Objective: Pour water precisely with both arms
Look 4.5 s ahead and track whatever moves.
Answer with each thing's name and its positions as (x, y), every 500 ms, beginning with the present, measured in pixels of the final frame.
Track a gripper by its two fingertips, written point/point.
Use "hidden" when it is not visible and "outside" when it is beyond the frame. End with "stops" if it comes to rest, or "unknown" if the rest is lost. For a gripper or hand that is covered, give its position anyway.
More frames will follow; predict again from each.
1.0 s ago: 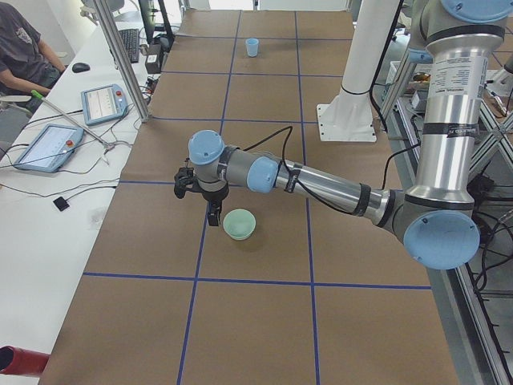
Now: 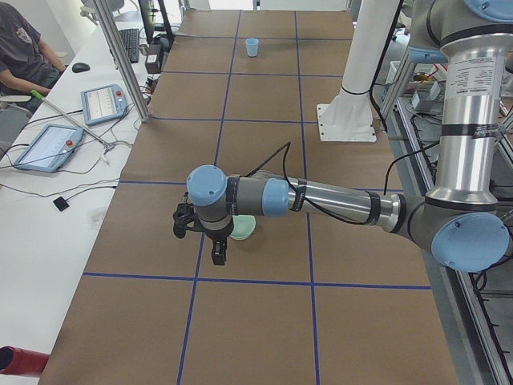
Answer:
robot's left gripper: (222, 259)/(225, 230) (225, 260)/(229, 231) (224, 257)/(229, 229) (224, 257)/(228, 229) (226, 260)/(230, 231) (228, 262)/(232, 234) (235, 267)/(237, 238) (234, 263)/(237, 235) stops

